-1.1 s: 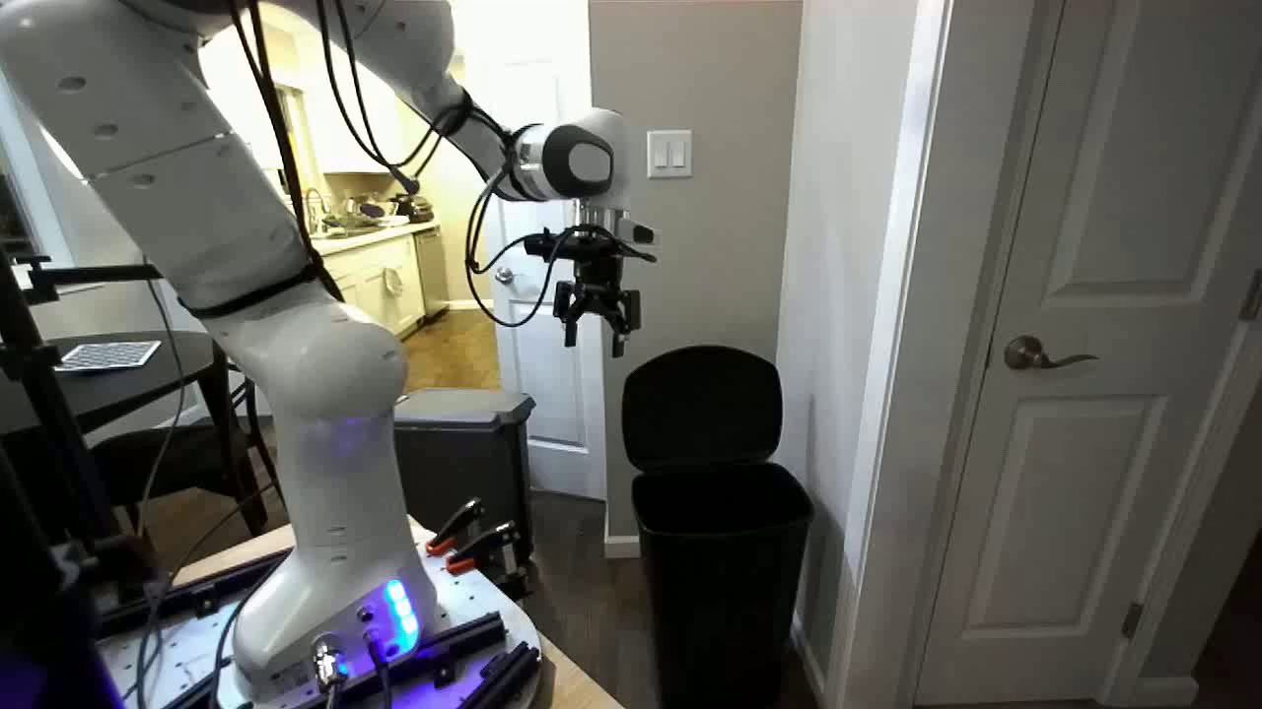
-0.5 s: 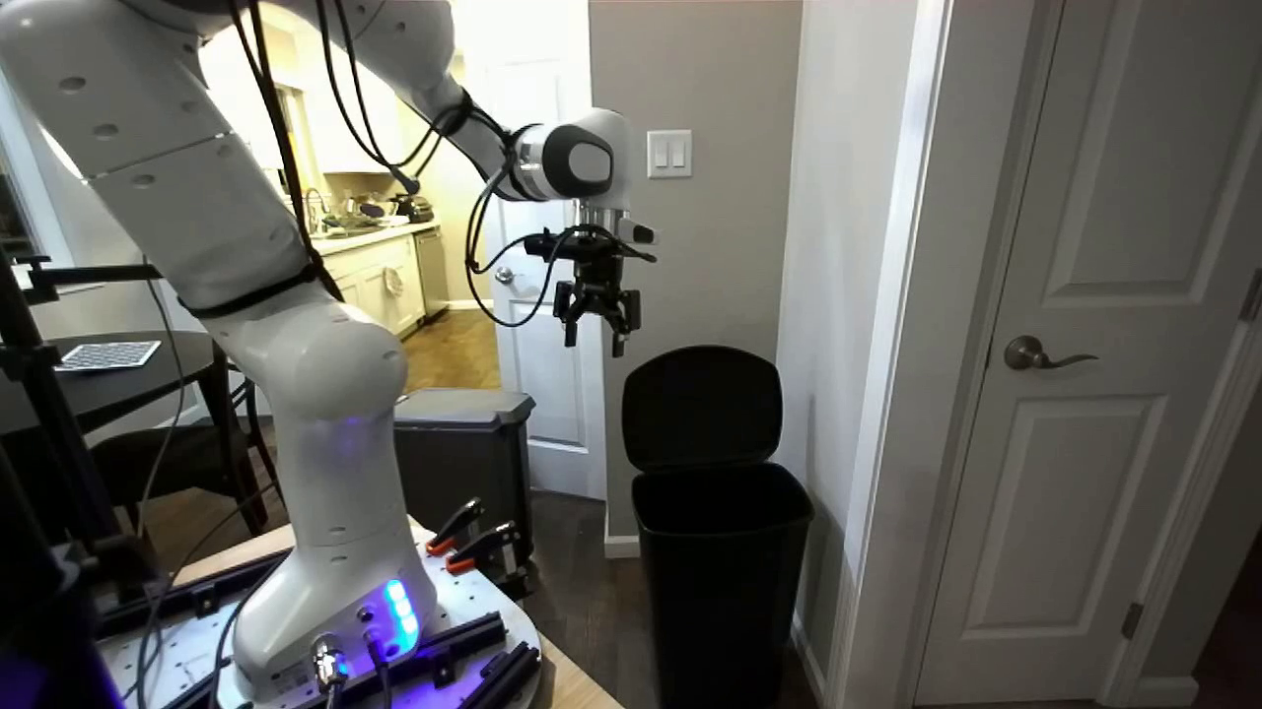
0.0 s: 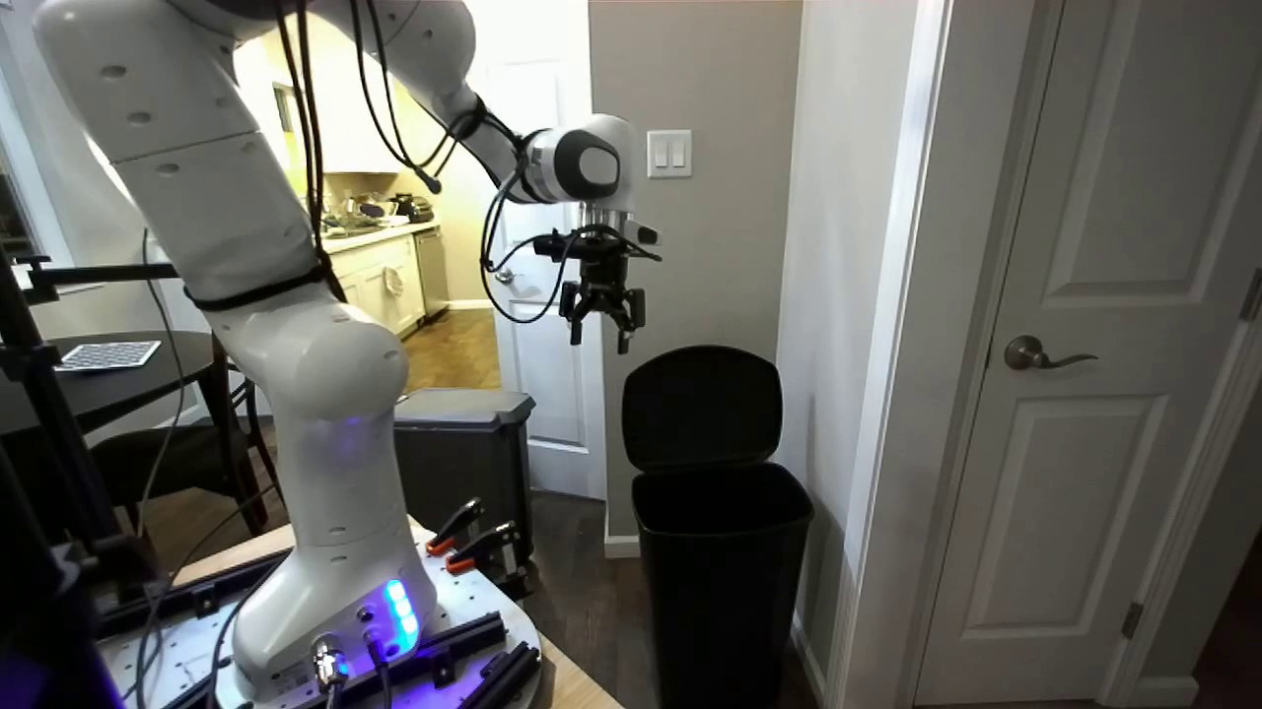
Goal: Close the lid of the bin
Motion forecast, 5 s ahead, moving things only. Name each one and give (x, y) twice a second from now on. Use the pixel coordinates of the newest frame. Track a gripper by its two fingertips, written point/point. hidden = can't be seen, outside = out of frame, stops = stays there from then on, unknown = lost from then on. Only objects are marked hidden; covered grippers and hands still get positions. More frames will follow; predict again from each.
gripper: (621, 354)/(579, 347) (642, 347)/(601, 343) (654, 334)/(614, 331) (652, 331)/(612, 328) (653, 331)/(613, 329) (671, 342)/(633, 338) (687, 340)/(650, 339) (701, 335)/(665, 338) stops

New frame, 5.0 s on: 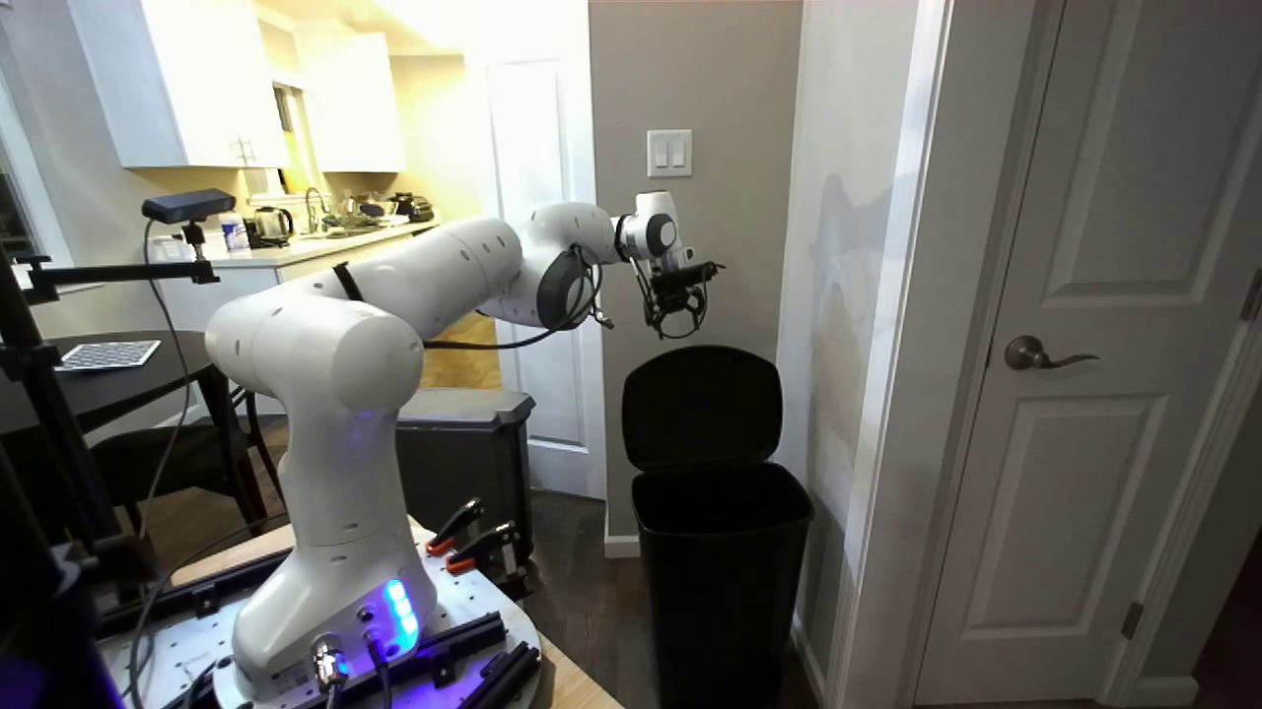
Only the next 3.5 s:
black bin lid: (702, 408) (702, 408) (702, 408) (702, 408) (705, 411) (709, 424) (716, 464) (722, 496)
gripper: (697, 331)/(664, 339) (700, 335)/(667, 344) (702, 337)/(670, 347) (705, 348)/(673, 357) (707, 356)/(673, 363) (695, 363)/(658, 369) stops

